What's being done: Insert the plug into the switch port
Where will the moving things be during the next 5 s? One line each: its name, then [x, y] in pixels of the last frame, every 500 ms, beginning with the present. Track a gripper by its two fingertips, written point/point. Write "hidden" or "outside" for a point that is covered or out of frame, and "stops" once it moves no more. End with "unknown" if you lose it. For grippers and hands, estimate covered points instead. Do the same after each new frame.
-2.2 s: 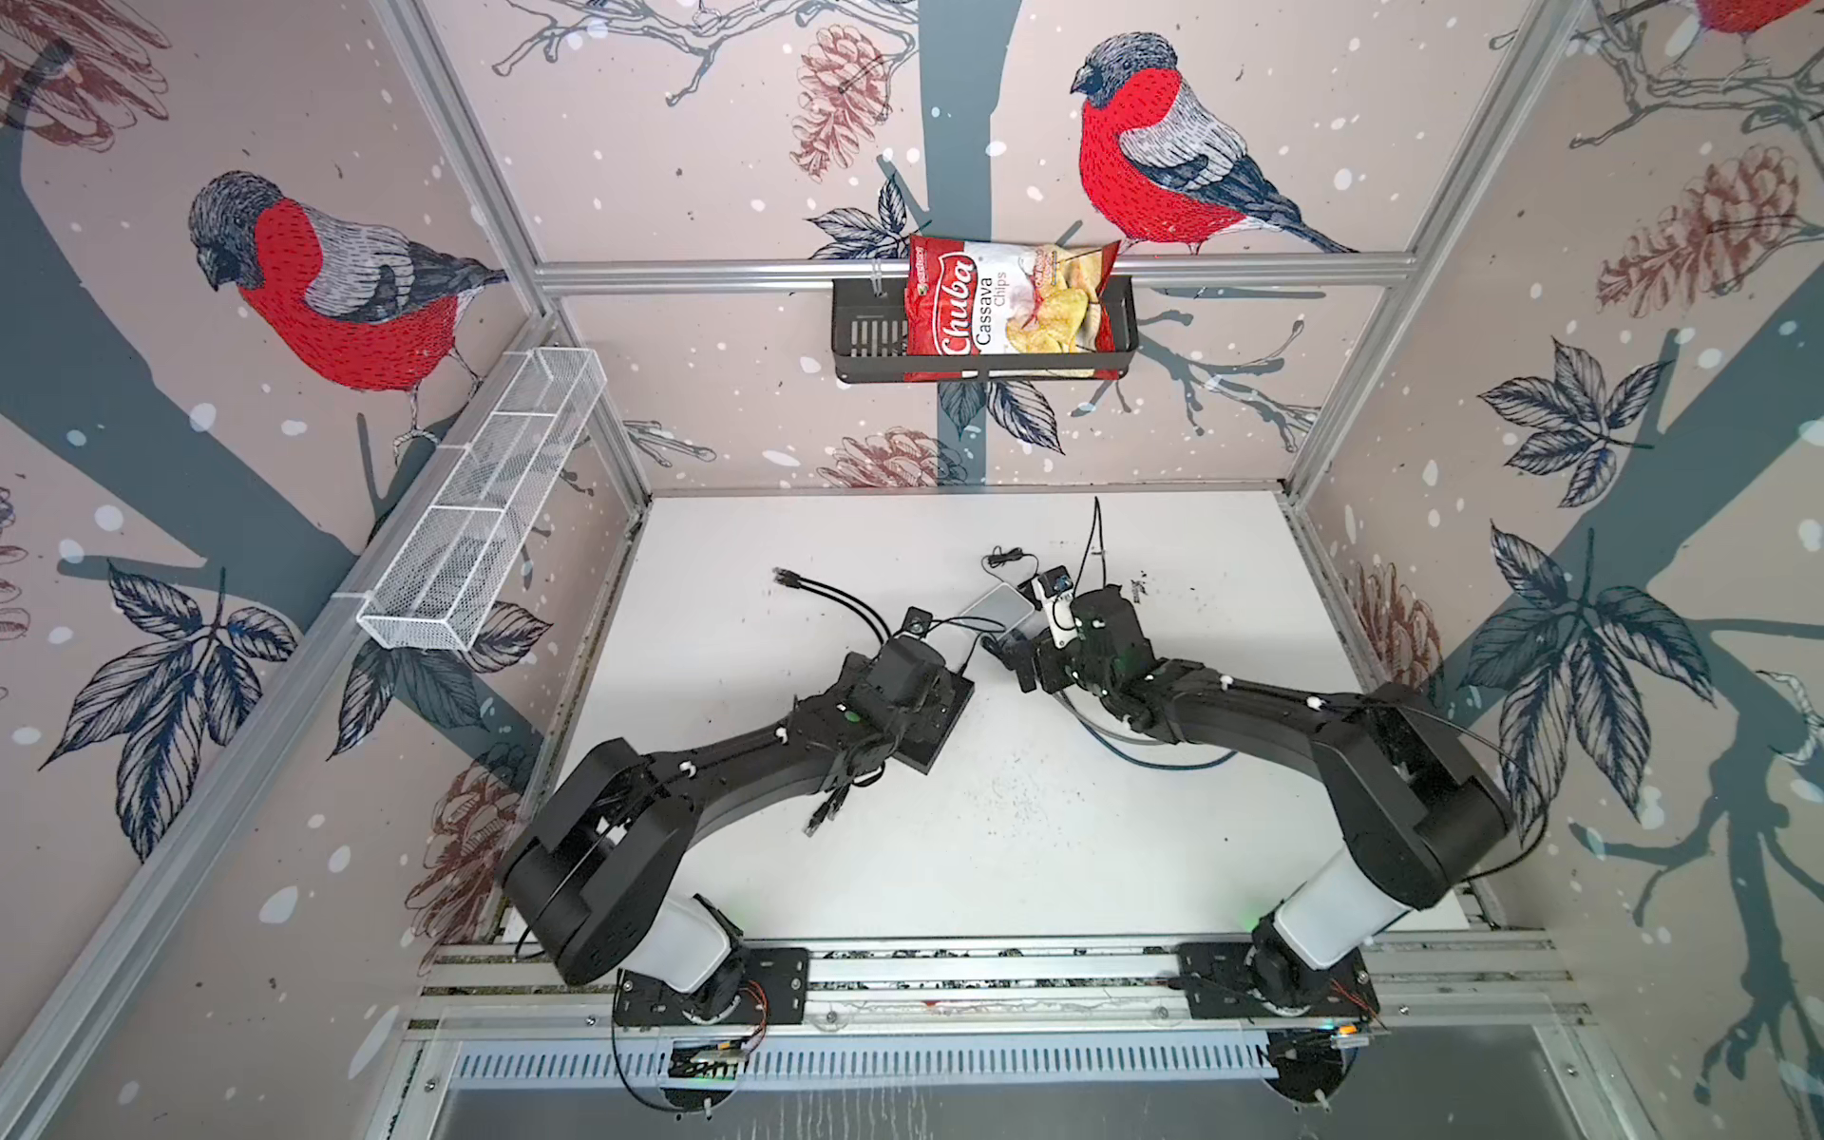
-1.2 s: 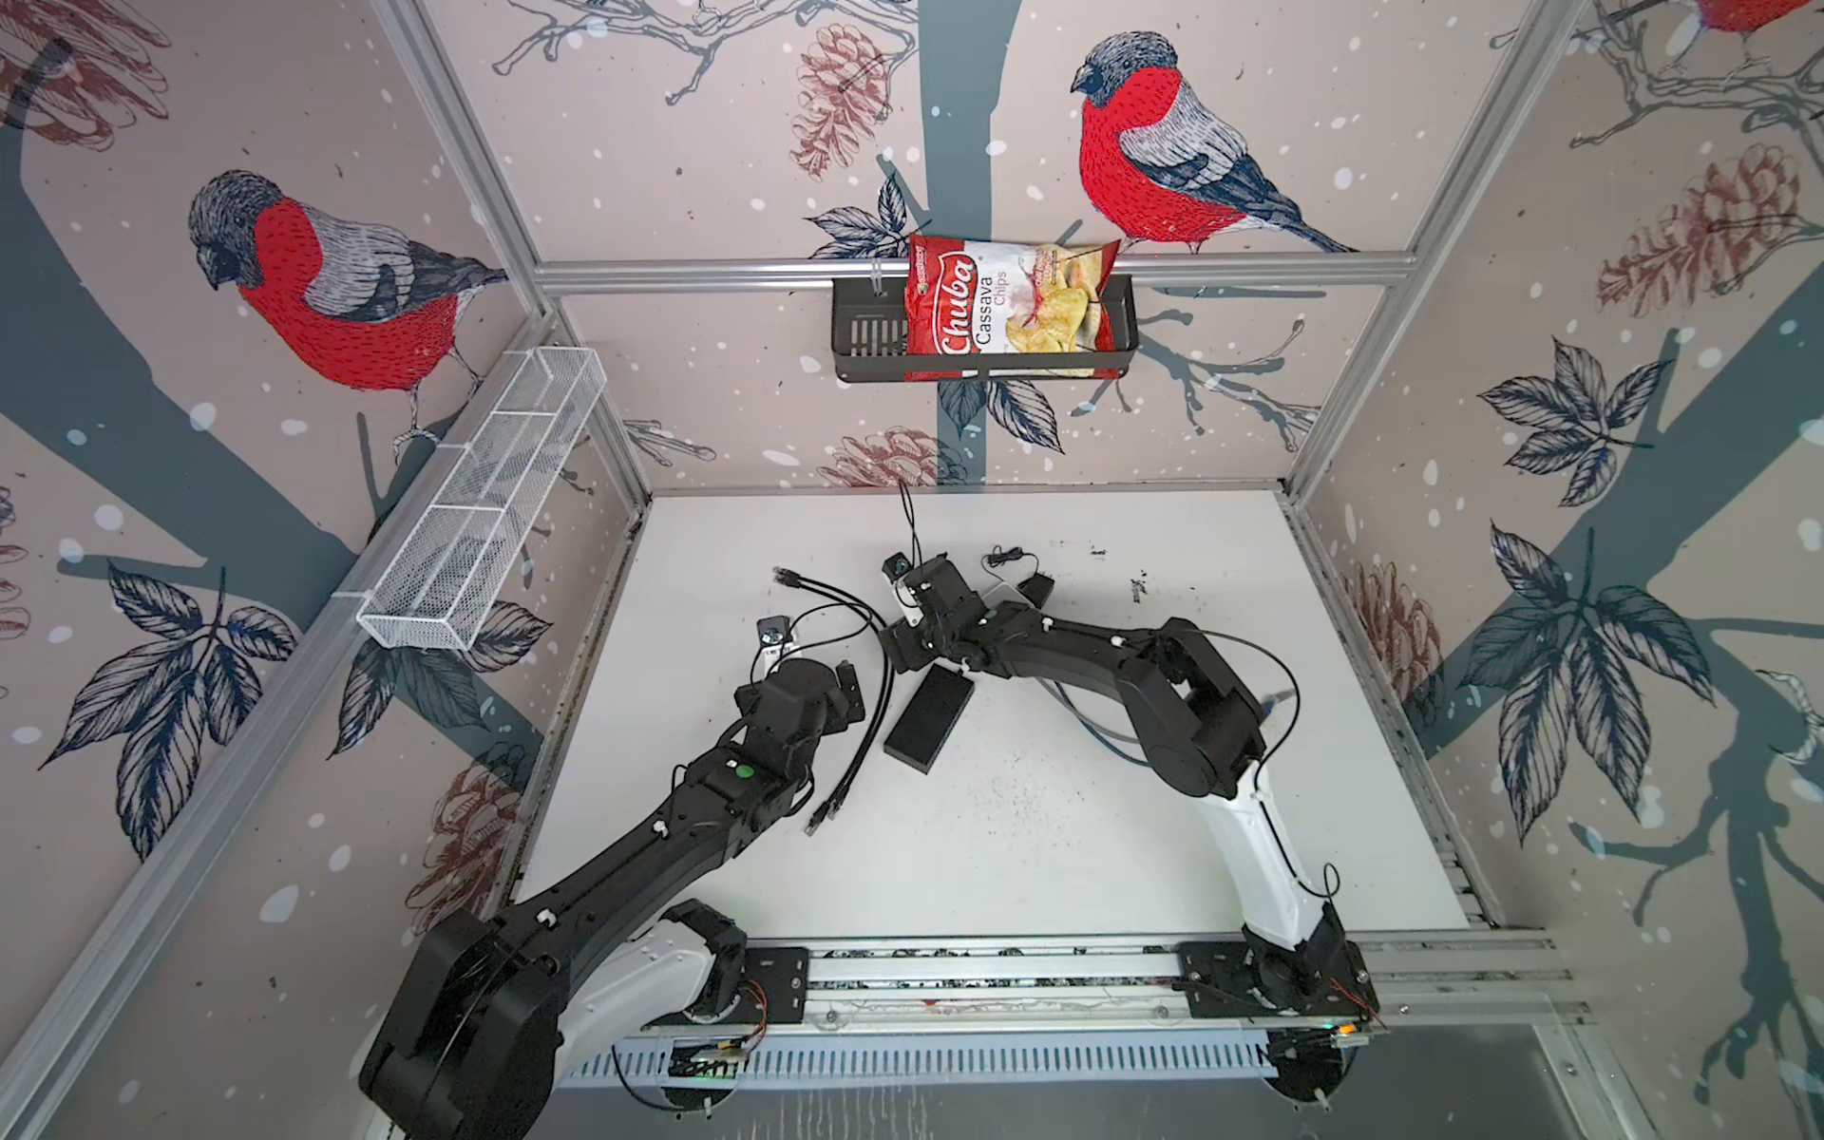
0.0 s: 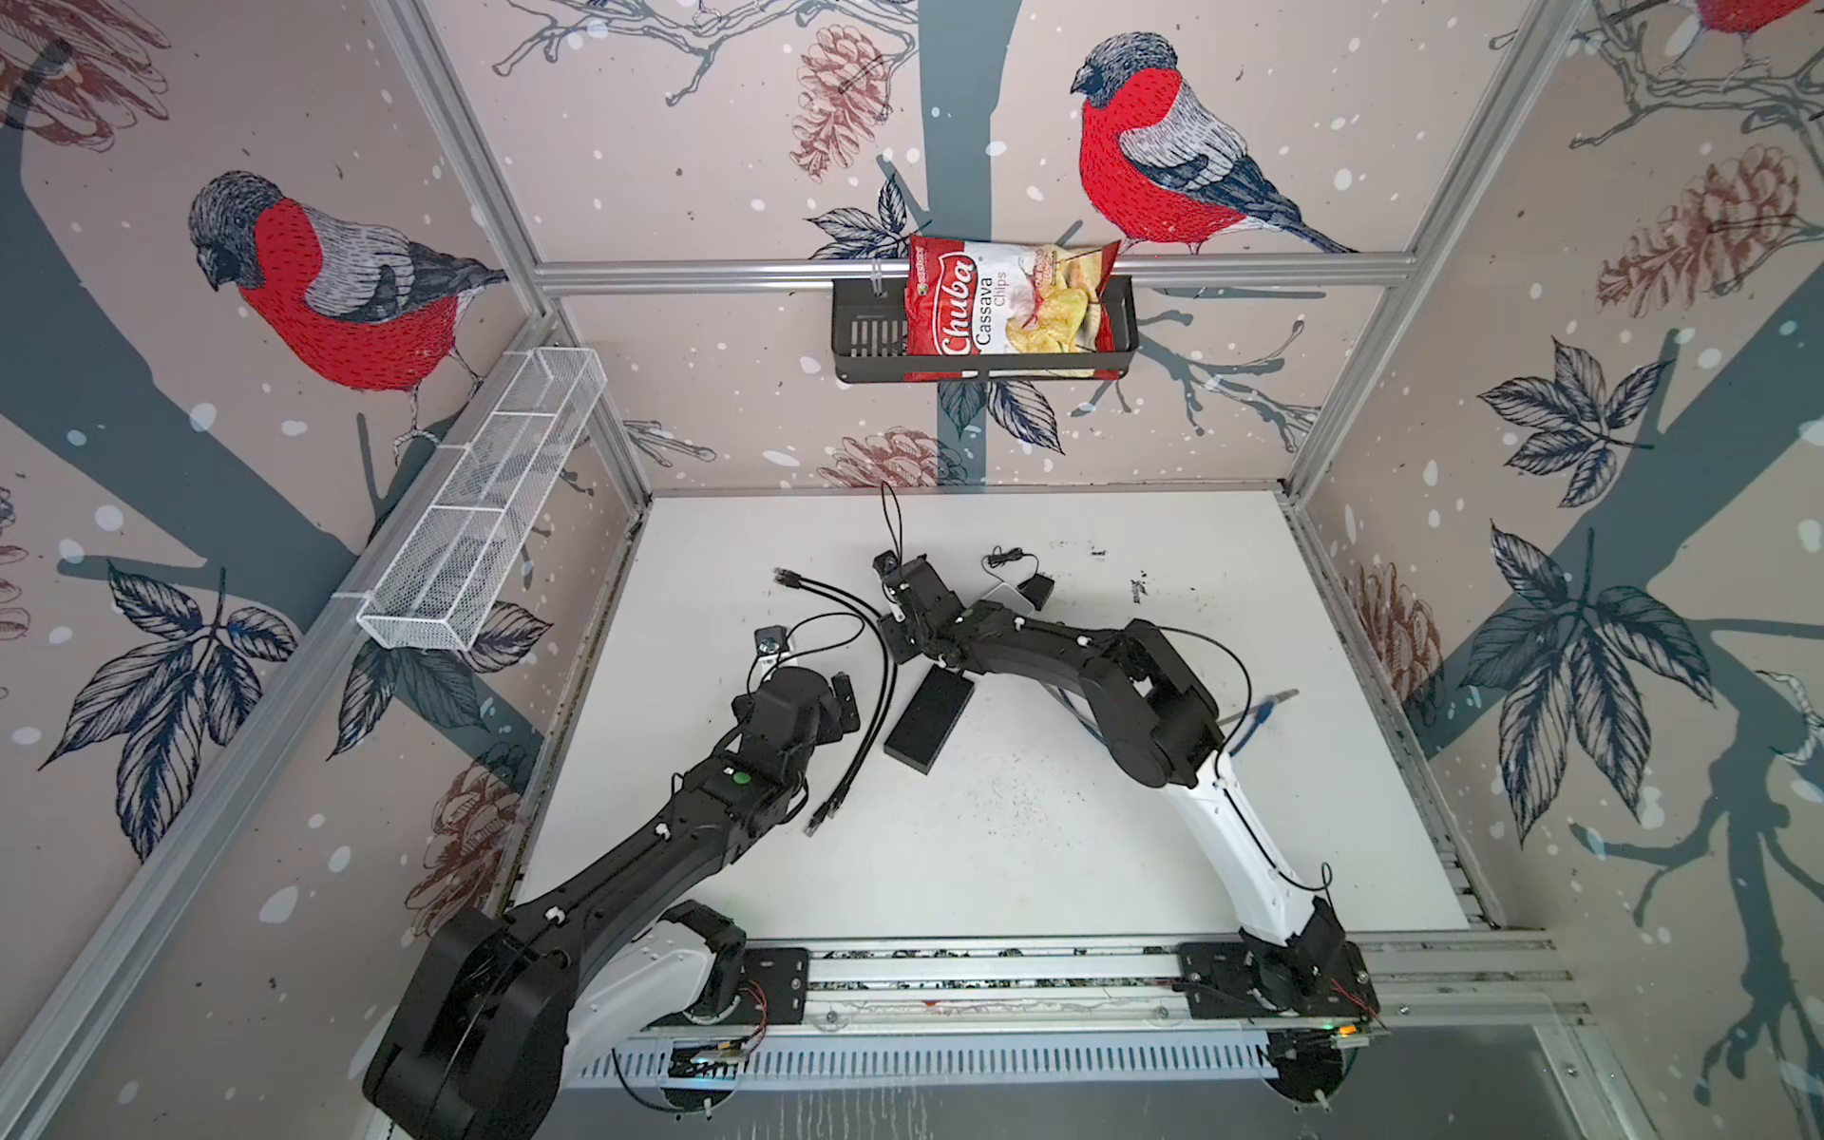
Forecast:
black ethernet cable: [889, 675] [896, 674] [905, 667] [923, 649] [983, 652] [1059, 703] [1091, 732] stops
robot's left gripper: [770, 690]/[839, 677] [772, 694]/[841, 681] [772, 695]/[841, 683] [772, 695]/[841, 682] [772, 697]/[840, 684] [779, 696]/[847, 685] [797, 692]/[864, 688] [812, 691]/[877, 693] [820, 687]/[884, 698] [830, 672]/[895, 693] [822, 668]/[888, 689]
robot's right gripper: [884, 630]/[908, 616] [886, 621]/[899, 614] [892, 616]/[894, 615] [907, 604]/[909, 603] [978, 604]/[980, 604] [1092, 674]/[1094, 674] [1108, 702]/[1146, 717] [1012, 733]/[1051, 709] [992, 788]/[1008, 739] [987, 796]/[991, 765] [983, 779]/[984, 776]

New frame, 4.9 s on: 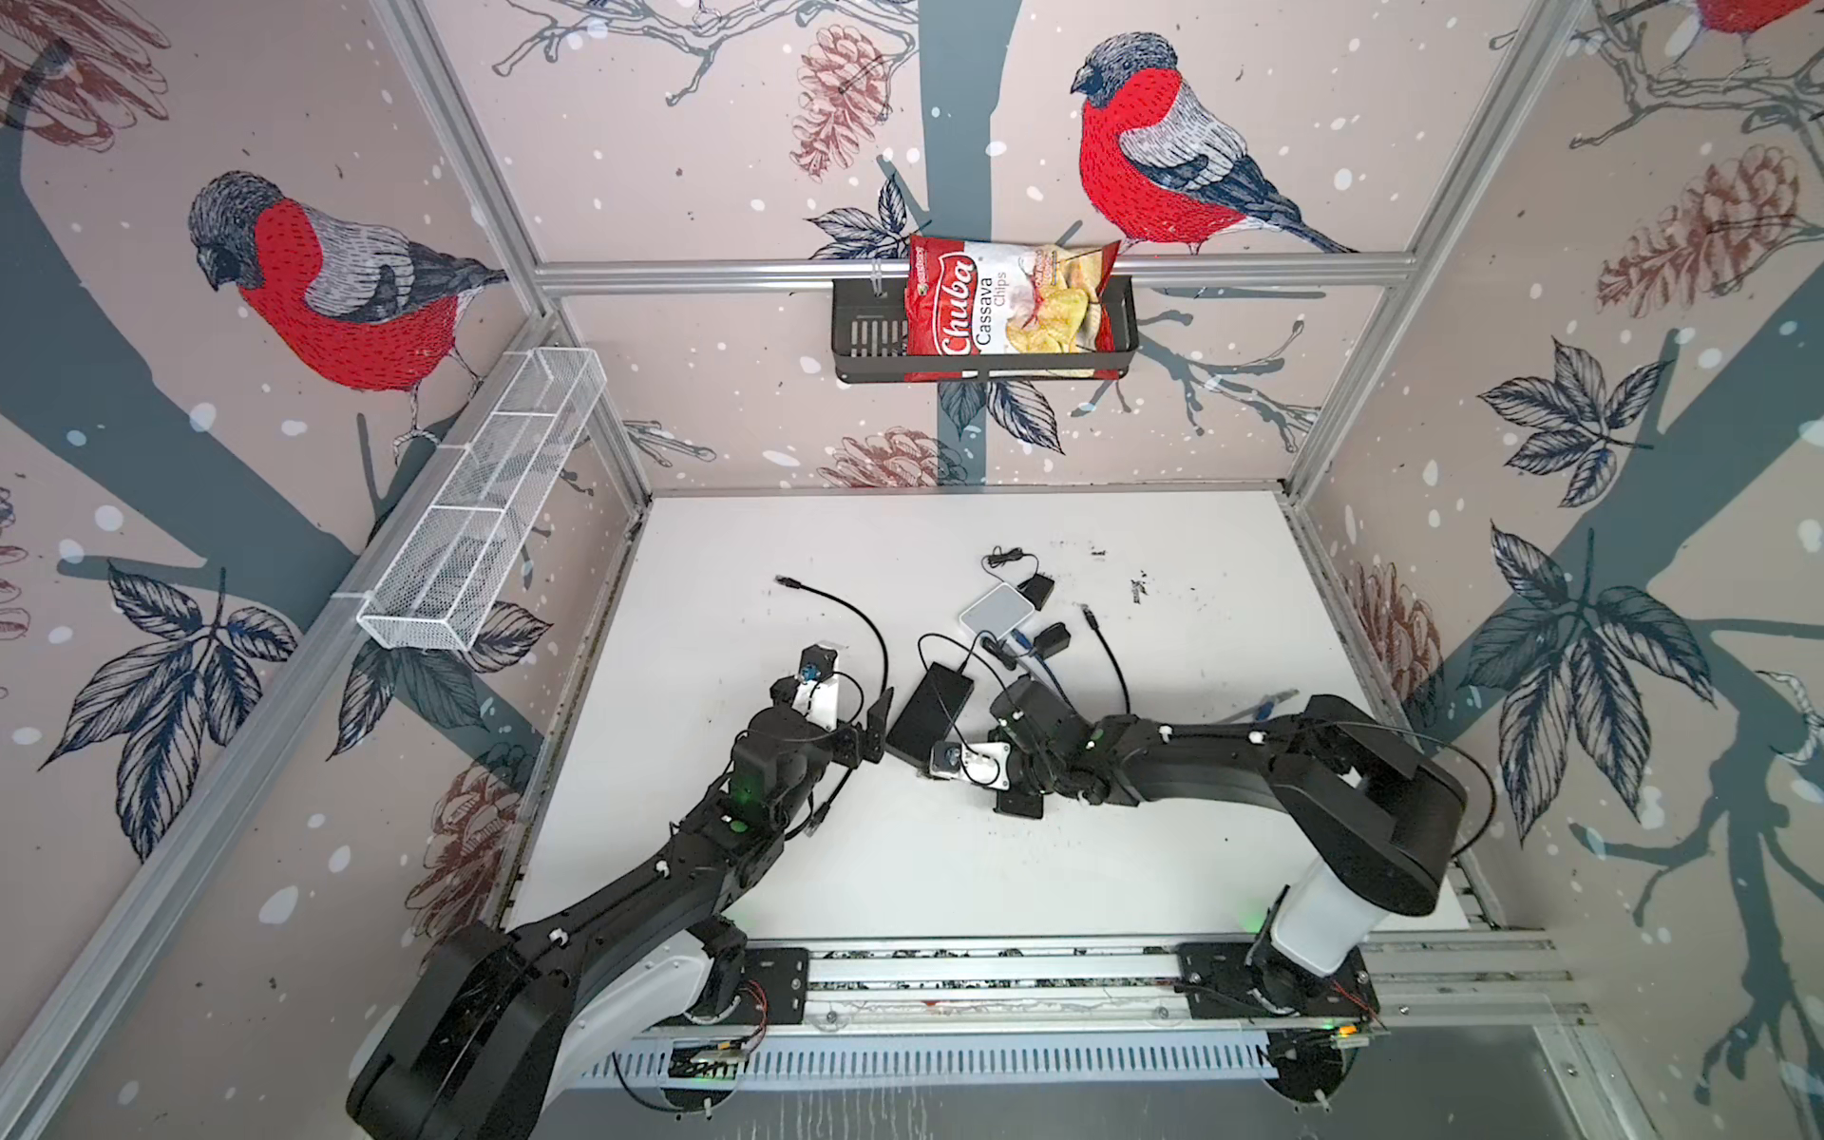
black ethernet cable: [1097, 738] [1126, 737] [1144, 732] [1151, 732] [1151, 735] stops
robot's left gripper: [822, 669]/[888, 690] [850, 660]/[913, 693] [883, 660]/[933, 713] [916, 688]/[944, 751] [950, 707]/[959, 760] [963, 703]/[970, 746] [974, 698]/[979, 730] [975, 705]/[977, 732] [973, 716]/[974, 731] stops
robot's right gripper: [978, 781]/[978, 778] [1008, 738]/[1009, 734] [1022, 722]/[1023, 719] [1021, 729]/[1021, 726] [1020, 733]/[1020, 730] [1021, 737]/[1021, 734] [1021, 739]/[1021, 736] [1021, 739]/[1022, 736] [1022, 740]/[1023, 737] [1022, 741]/[1023, 737] [1018, 756]/[1033, 686]

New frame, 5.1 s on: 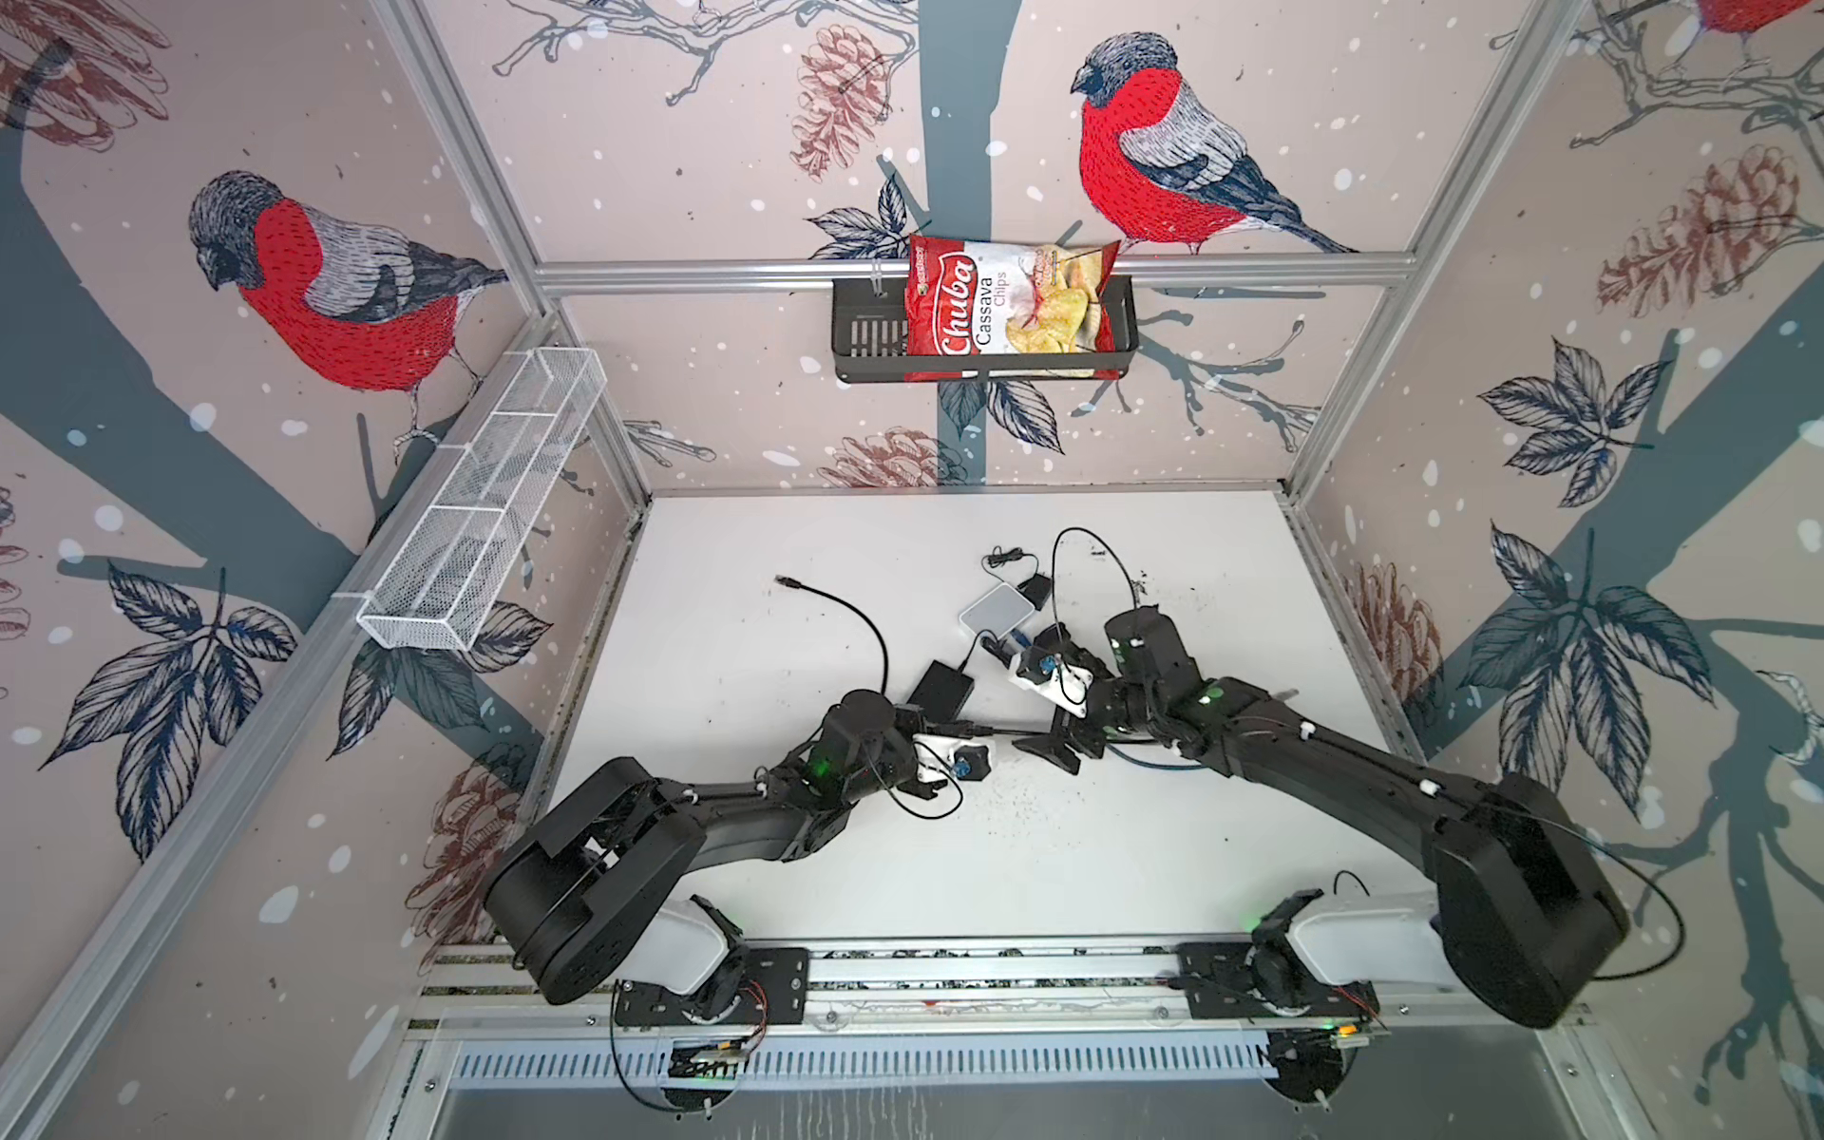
robot's left gripper: [970, 723]/[971, 732] [971, 723]/[973, 732] [975, 726]/[976, 736] [975, 726]/[976, 736] [977, 727]/[979, 737] [977, 727]/[978, 737] [966, 713]/[973, 758] [930, 651]/[960, 705] [908, 634]/[958, 666] [916, 651]/[966, 666] [931, 683]/[975, 692]
robot's right gripper: [1017, 743]/[1034, 674] [1005, 685]/[1038, 624] [1016, 720]/[1036, 662] [1001, 752]/[1005, 708] [992, 755]/[994, 727] [985, 743]/[986, 729] [987, 741]/[987, 731] [995, 749]/[998, 741] [989, 744]/[992, 736] stops

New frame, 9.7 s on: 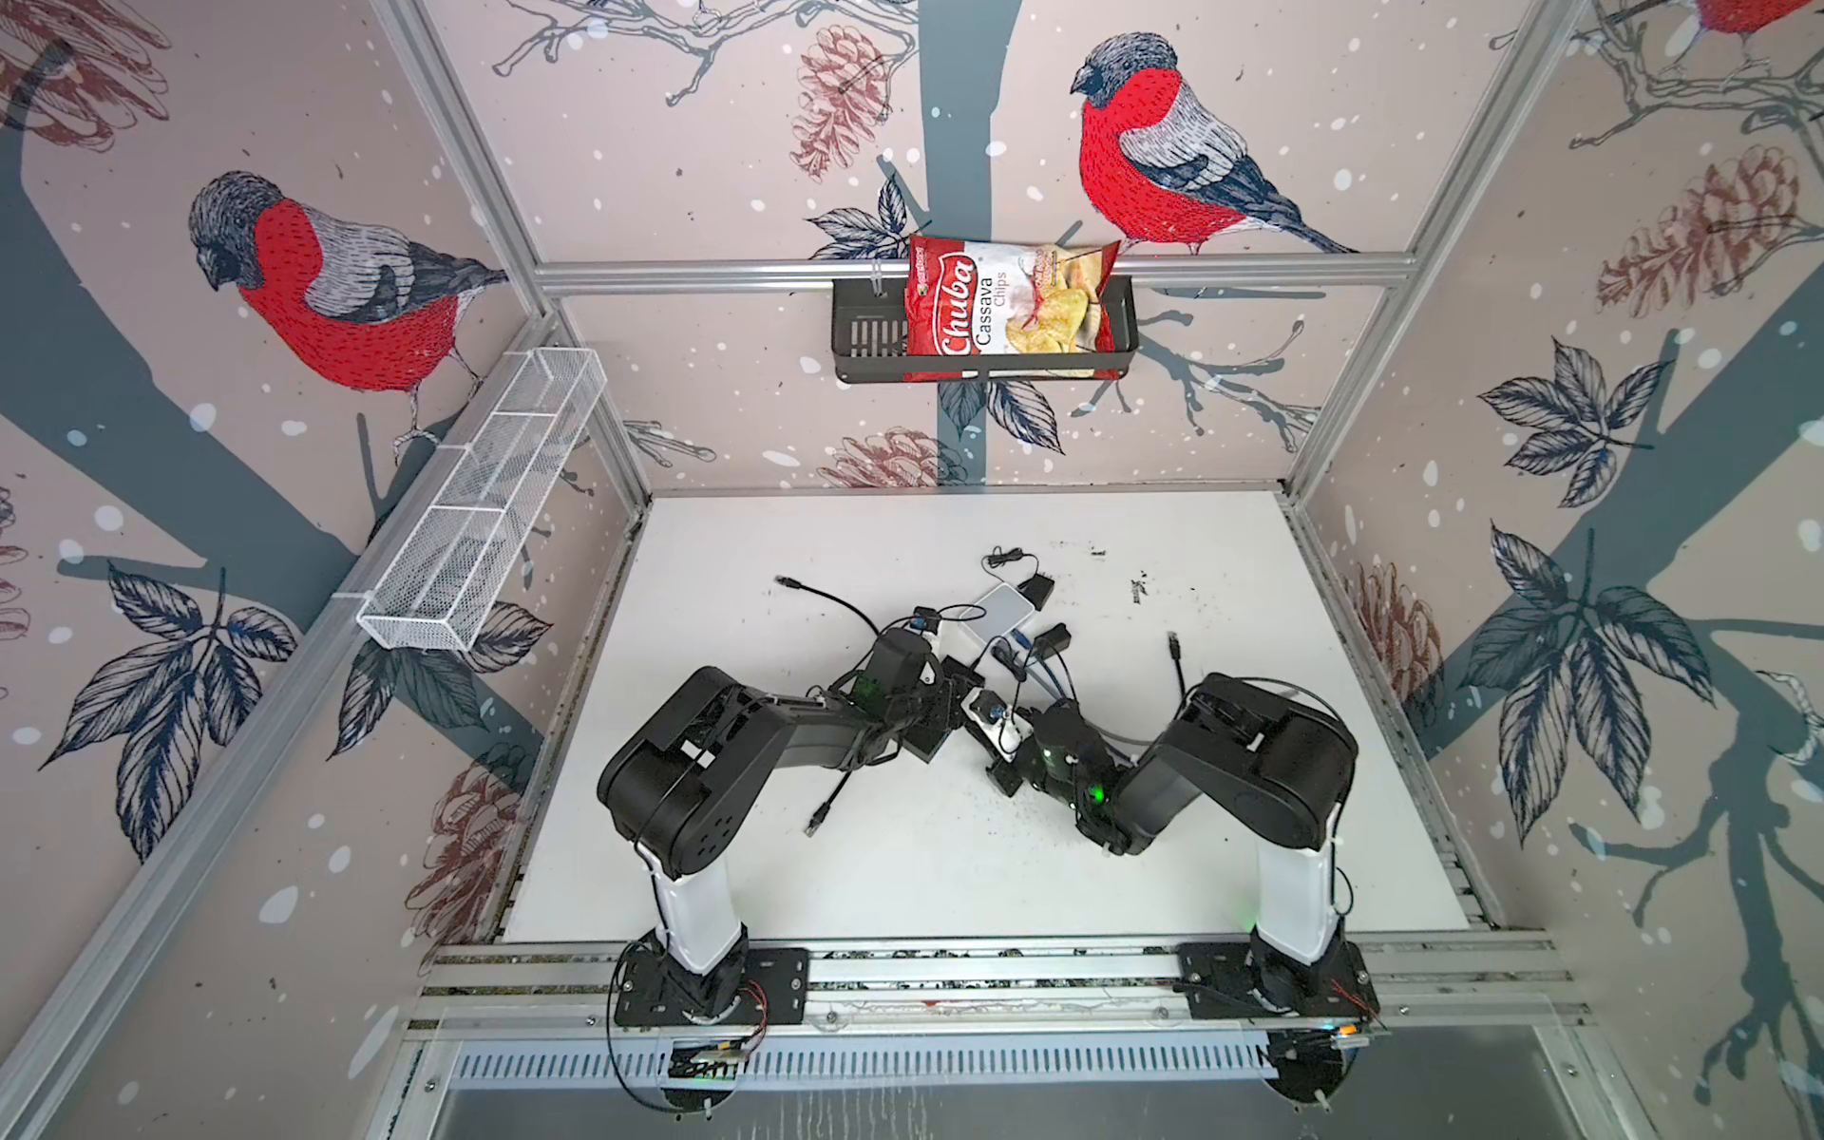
black ethernet cable: [881, 678] [881, 678] [881, 678] [881, 678] [881, 678] [881, 678] [881, 678] [881, 678] [881, 681] [896, 680] [933, 669]
robot's left gripper: [937, 683]/[978, 693] [941, 676]/[982, 688] [939, 685]/[982, 696] [916, 678]/[972, 690] [887, 660]/[946, 669] [843, 692]/[907, 697] [821, 715]/[880, 725] [845, 738]/[876, 747] [868, 729]/[875, 731] [866, 714]/[869, 714] [911, 693]/[914, 694]
robot's right gripper: [965, 727]/[970, 720] [969, 721]/[975, 714] [972, 722]/[979, 713] [973, 721]/[989, 703] [972, 737]/[1017, 685] [987, 655]/[1050, 623] [1017, 629]/[1086, 614] [1000, 647]/[1065, 625] [1001, 649]/[1061, 628] [1008, 669]/[1066, 639] [976, 654]/[1030, 618]

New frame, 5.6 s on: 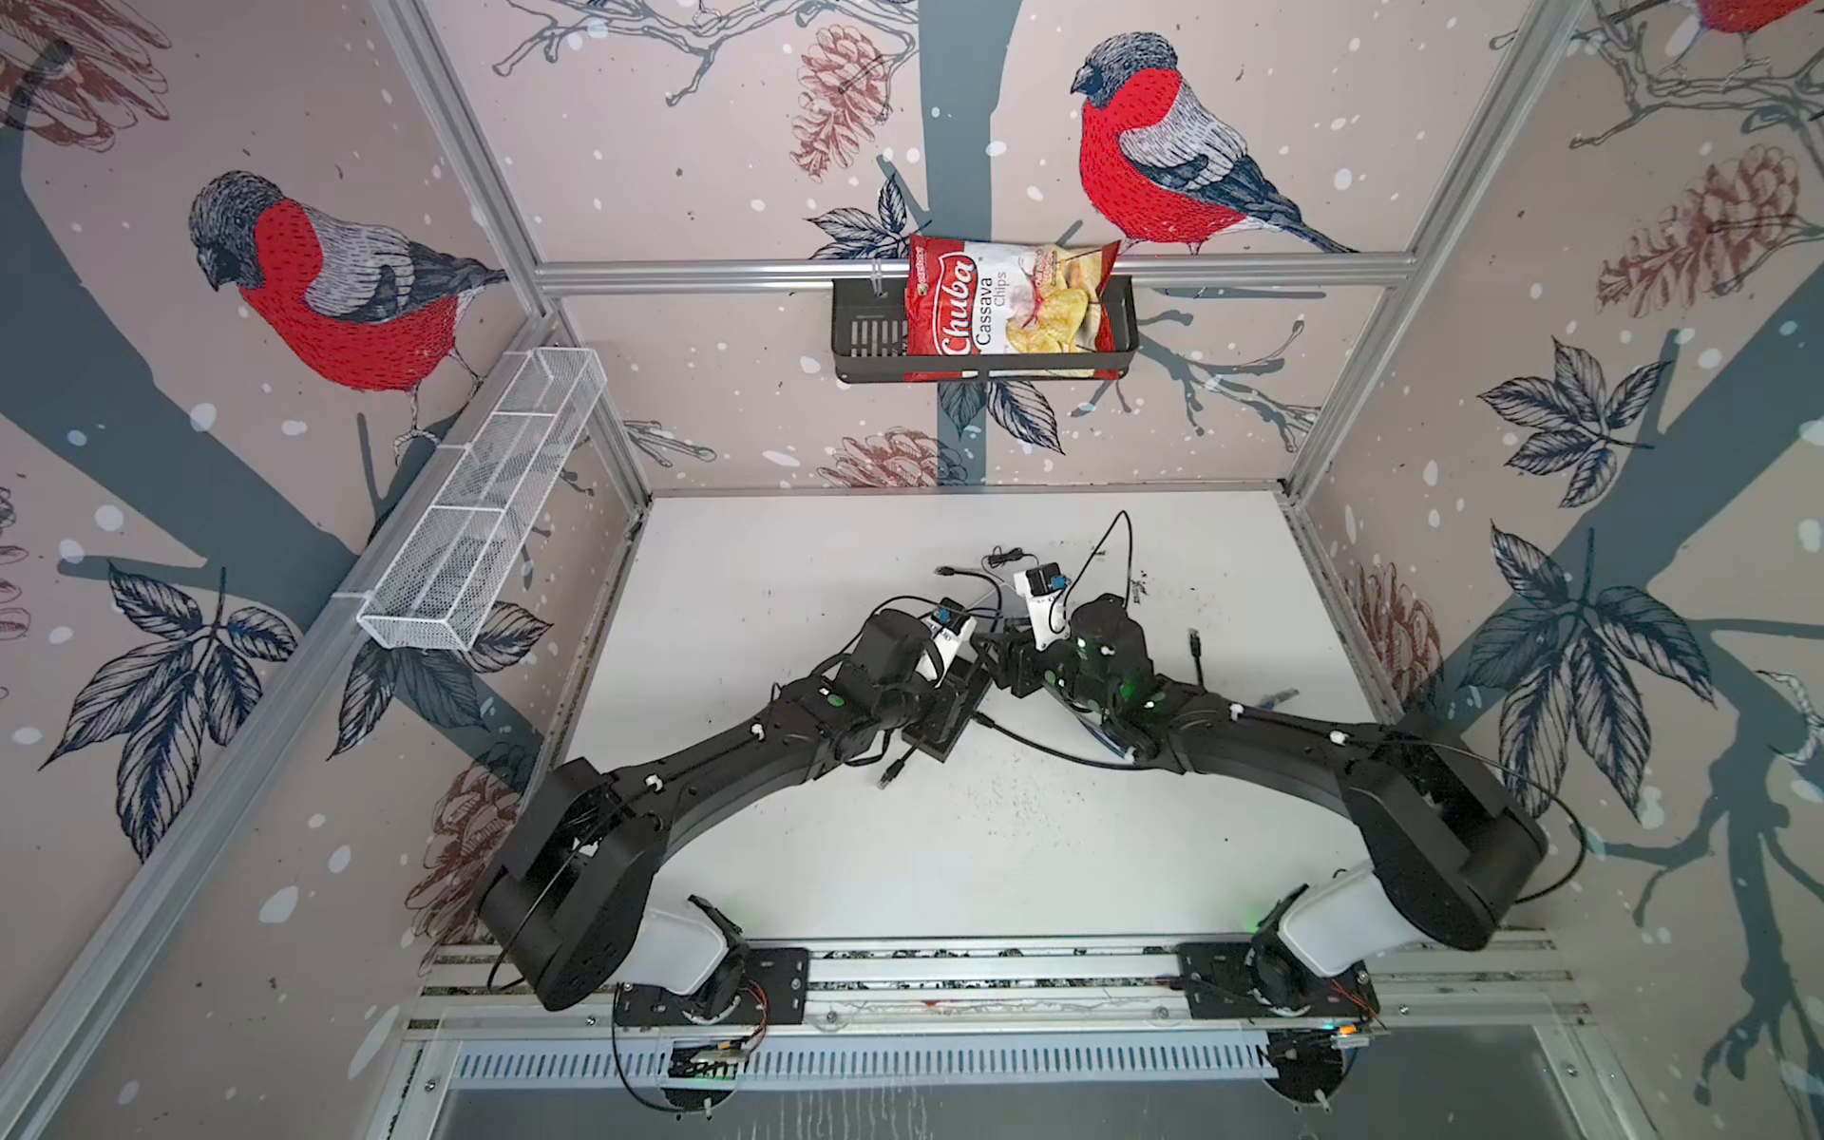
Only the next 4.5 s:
black ethernet cable: [977, 655] [991, 639] [1004, 622] [1049, 607] [1083, 602] [1102, 606] [1134, 630] [1134, 658] [1109, 647] [1111, 653]
robot's left gripper: [960, 684]/[962, 686] [971, 677]/[973, 679] [947, 662]/[991, 692] [973, 697]/[1012, 746] [989, 702]/[1027, 745] [1035, 702]/[1051, 720] [1024, 707]/[1031, 715] [1013, 736]/[1017, 743] [1000, 739]/[1004, 745] [997, 753]/[1000, 760]
robot's right gripper: [972, 637]/[1004, 624] [975, 636]/[983, 633] [993, 628]/[995, 627] [1045, 607]/[1048, 607] [1076, 606]/[1079, 606] [1098, 607]/[1101, 607] [1130, 624]/[1133, 625] [1127, 655]/[1156, 658] [1086, 704]/[1115, 684] [1047, 751]/[1061, 712]

